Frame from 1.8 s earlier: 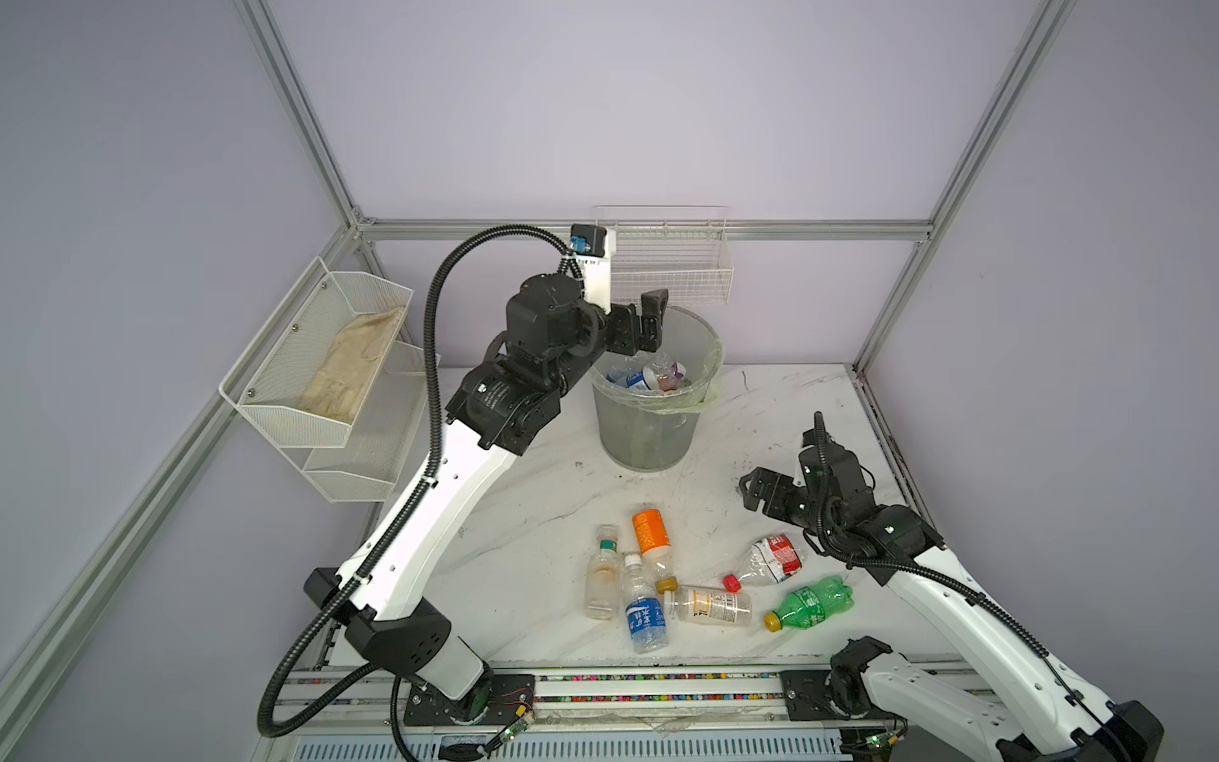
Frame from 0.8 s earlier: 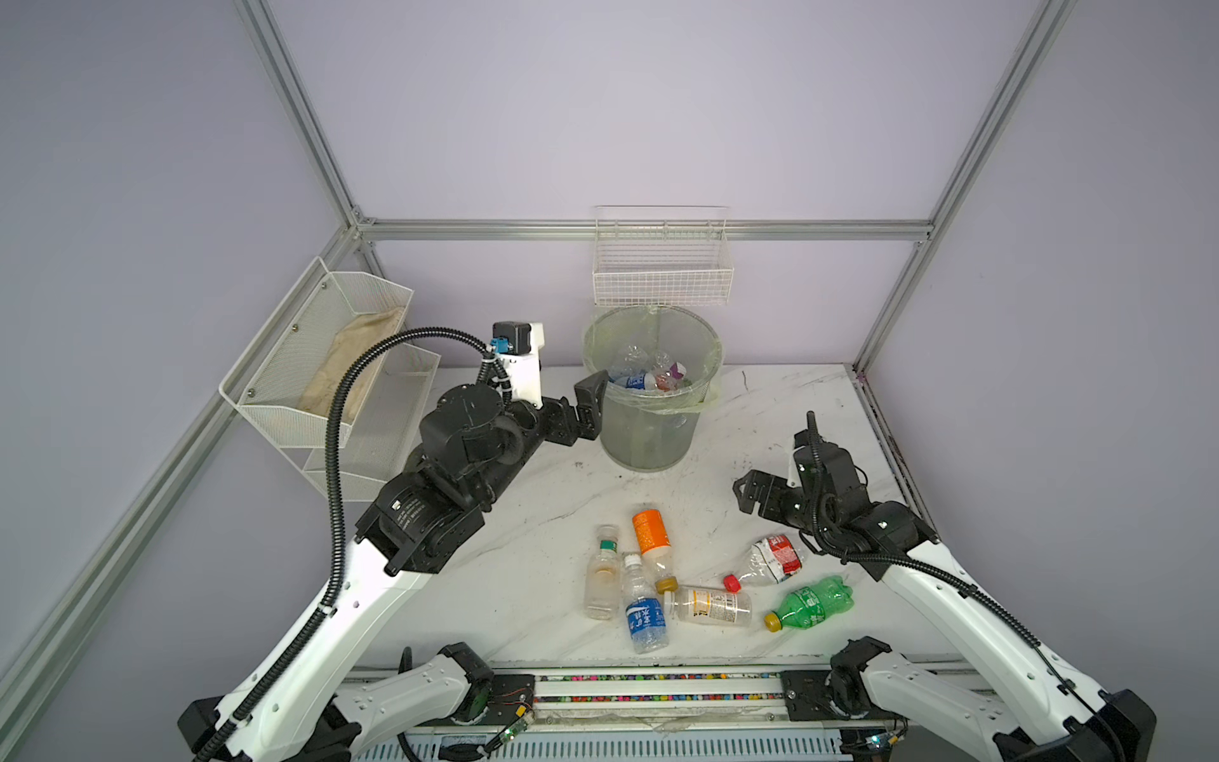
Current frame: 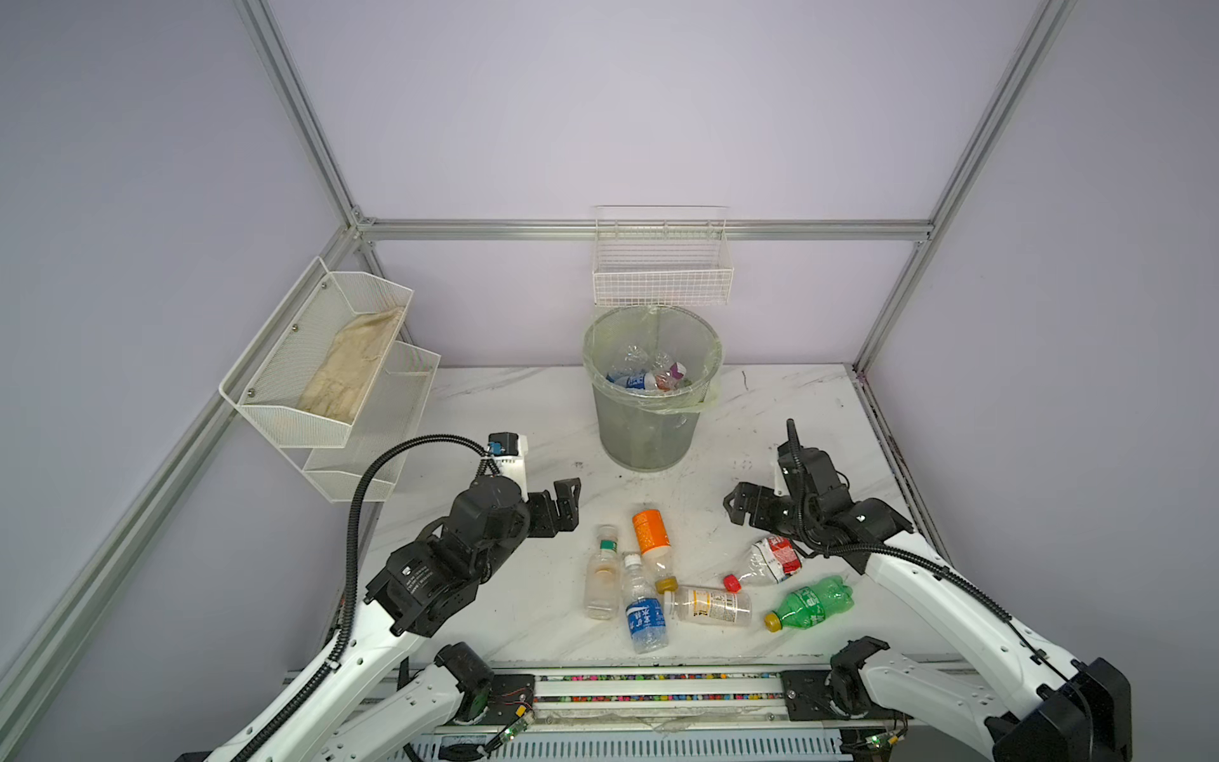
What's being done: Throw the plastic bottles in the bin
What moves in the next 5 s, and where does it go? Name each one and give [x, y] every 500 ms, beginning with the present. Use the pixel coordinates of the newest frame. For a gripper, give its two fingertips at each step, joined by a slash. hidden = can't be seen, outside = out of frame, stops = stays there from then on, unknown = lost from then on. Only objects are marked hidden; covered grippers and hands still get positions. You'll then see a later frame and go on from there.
robot's left gripper: [525, 484]/[579, 482] [523, 542]/[572, 534] [524, 555]/[572, 545] [527, 560]/[575, 547] [521, 556]/[568, 537] [528, 551]/[576, 532] [547, 535]/[596, 527] [547, 515]/[595, 511] [547, 520]/[592, 516] [546, 539]/[590, 534] [553, 564]/[595, 556]
robot's right gripper: [726, 501]/[769, 514] [686, 525]/[732, 530] [659, 538]/[706, 540] [660, 533]/[705, 537] [658, 543]/[701, 545] [651, 542]/[693, 542] [656, 535]/[700, 536] [663, 533]/[708, 539] [667, 535]/[713, 539] [666, 546]/[710, 544] [639, 549]/[682, 545]

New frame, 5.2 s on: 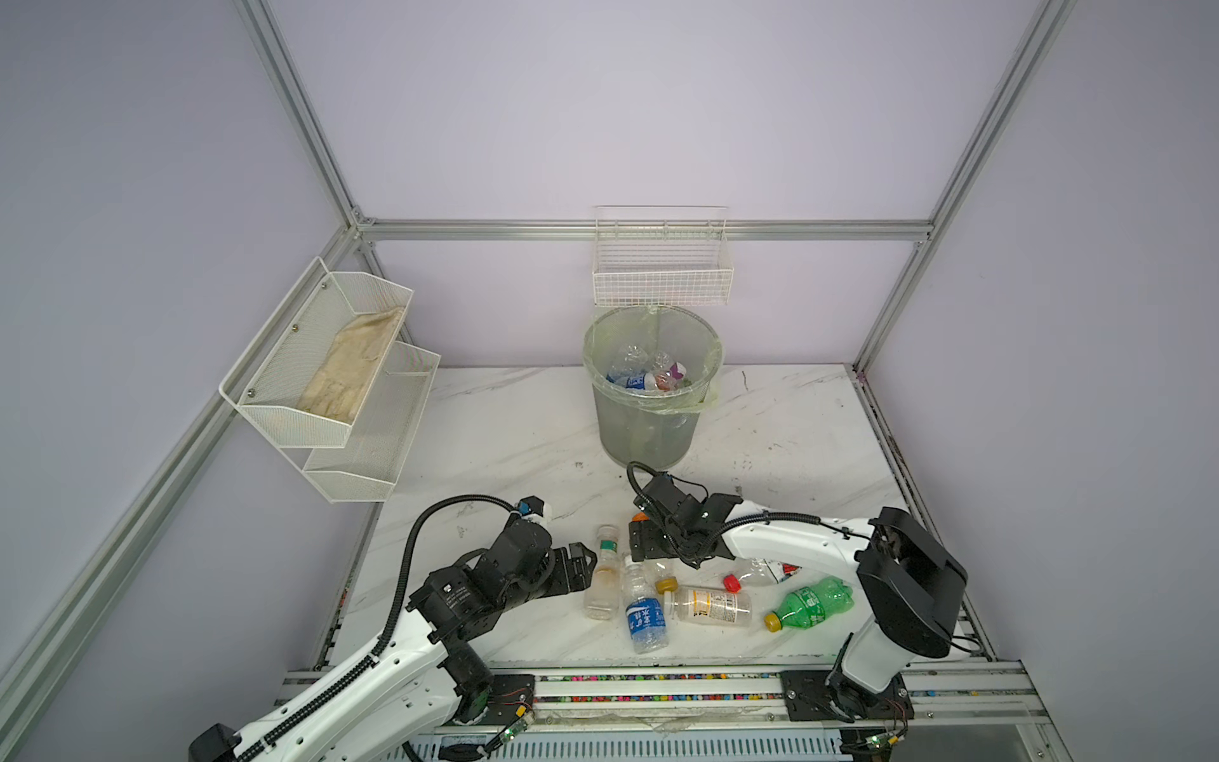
orange-label bottle: [653, 543] [651, 545] [653, 541] [655, 518] [704, 479] [742, 440] [736, 404] [720, 364] [697, 339] [680, 370] [686, 368]
robot's right gripper: [631, 544]/[673, 540] [636, 543]/[667, 541] [638, 536]/[666, 535] [638, 511]/[667, 510] [663, 468]/[693, 468] [727, 421]/[759, 424] [713, 396]/[748, 399] [691, 347]/[730, 347] [672, 312]/[707, 313] [652, 318]/[703, 320] [700, 309]/[757, 313]

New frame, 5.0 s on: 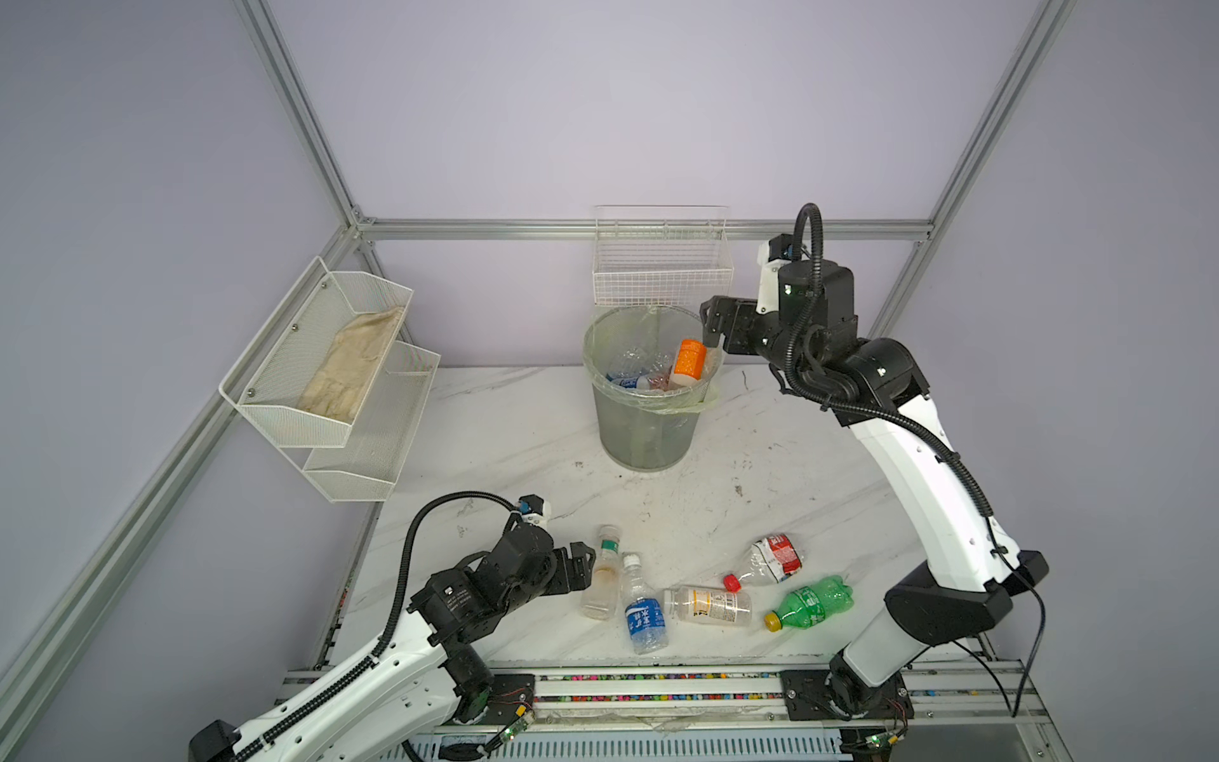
clear bottle with green neck band: [604, 575] [604, 575] [604, 575] [603, 574] [602, 573] hidden [594, 456] [621, 368] [637, 326] [638, 356] [638, 362]
robot's left gripper: [548, 560]/[594, 555] [556, 570]/[602, 565] [564, 585]/[610, 583] [570, 591]/[616, 592] [573, 592]/[617, 593] [578, 579]/[604, 580] [571, 474]/[601, 477] [604, 384]/[636, 391] [621, 329]/[656, 333] [603, 306]/[663, 312] [542, 335]/[606, 342]
robot's right gripper: [700, 309]/[757, 313] [733, 367]/[790, 368] [735, 433]/[787, 435] [736, 457]/[786, 460] [736, 463]/[785, 466] [734, 467]/[783, 471] [735, 467]/[784, 471] [736, 469]/[784, 473] [737, 470]/[786, 474] [741, 469]/[790, 474] [727, 476]/[773, 479]

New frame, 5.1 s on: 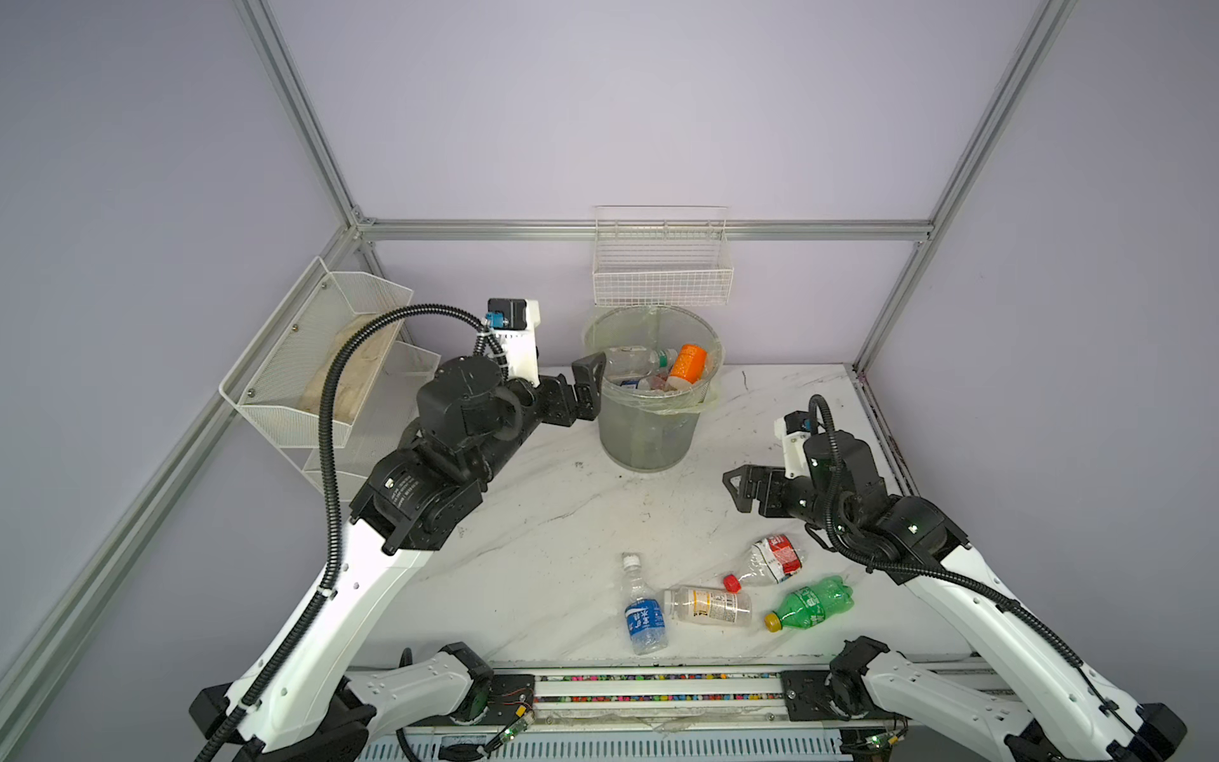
blue-label bottle: [644, 606] [644, 606] [642, 607] [633, 565] [623, 480] [614, 396] [642, 317] [640, 360] [640, 371] stops
robot's left gripper: [539, 349]/[603, 356] [504, 439]/[564, 438] [489, 470]/[548, 465] [482, 495]/[540, 487] [477, 500]/[535, 492] [479, 504]/[536, 497] [493, 530]/[544, 520] [516, 531]/[567, 527] [578, 539]/[630, 553] [656, 545]/[696, 589] [691, 566]/[722, 616]
robot's right gripper: [723, 478]/[768, 481] [656, 541]/[696, 532] [614, 596]/[654, 581] [611, 600]/[649, 589] [609, 596]/[639, 589] [548, 462]/[583, 454] [618, 301]/[650, 303] [641, 298]/[695, 301] [709, 351]/[766, 355] [743, 432]/[796, 441] [754, 471]/[804, 487]

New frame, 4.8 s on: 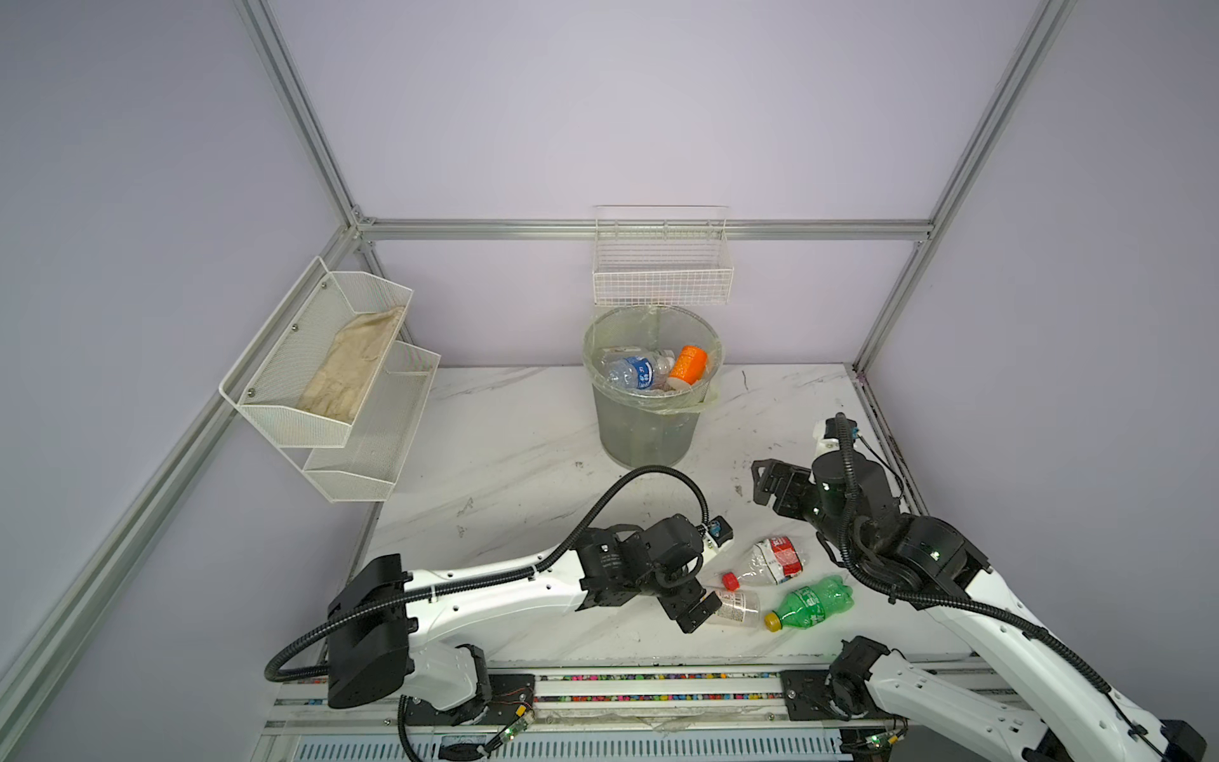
clear bottle with cream label: [716, 606] [716, 606] [716, 606] [716, 606] [715, 605] [713, 599] [709, 573] [693, 520] [640, 432] [609, 396] [631, 342]
robot's left gripper: [685, 557]/[718, 607] [707, 574]/[735, 624] [712, 581]/[738, 629] [716, 579]/[740, 625] [712, 588]/[727, 617] [712, 587]/[723, 610] [713, 555]/[726, 579] [693, 500]/[711, 521] [629, 427]/[655, 442] [600, 392]/[630, 405] [619, 348]/[648, 360]
robot's right gripper: [754, 465]/[805, 478] [760, 478]/[810, 499] [772, 475]/[823, 498] [773, 476]/[823, 499] [770, 475]/[819, 497] [767, 475]/[816, 496] [768, 474]/[816, 495] [767, 477]/[814, 497] stops

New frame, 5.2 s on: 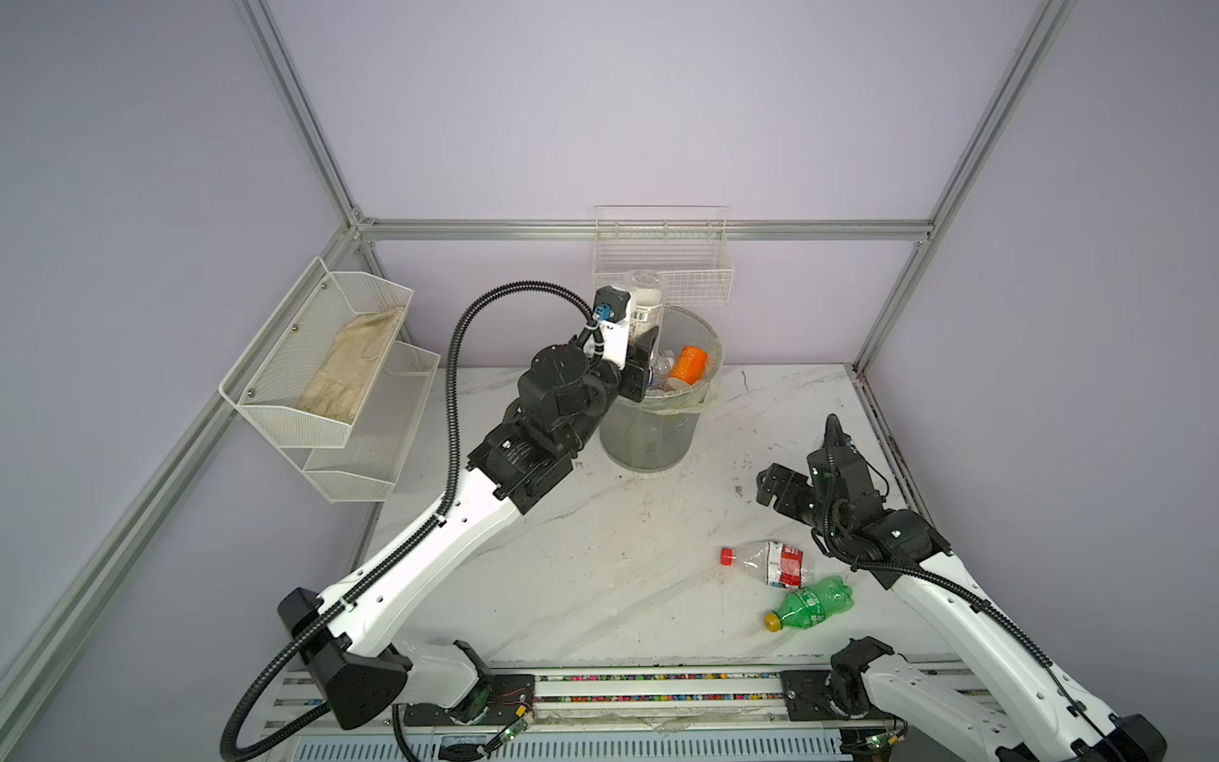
clear bottle with cream label: [640, 320] [659, 320] [667, 339] stops
red-label bottle with red cap: [768, 564] [768, 564] [768, 564] [768, 564] [768, 564] [768, 564] [768, 564] [767, 563] [763, 559] [762, 546] [762, 535]
robot's left gripper: [627, 317]/[654, 327] [635, 302]/[685, 317] [579, 233]/[649, 250] [559, 300]/[625, 319] [537, 332]/[603, 349] [525, 345]/[592, 362] [524, 350]/[590, 367] [526, 359]/[591, 376] [523, 365]/[588, 382] [515, 368]/[581, 384] [510, 385]/[574, 400]
robot's right gripper: [760, 476]/[806, 496] [762, 474]/[807, 494] [761, 475]/[806, 495] [755, 487]/[798, 510] [748, 485]/[780, 527] [743, 518]/[771, 567] [742, 535]/[773, 581] [748, 540]/[778, 583] [752, 547]/[769, 571] [751, 546]/[757, 556] [755, 512]/[761, 522]

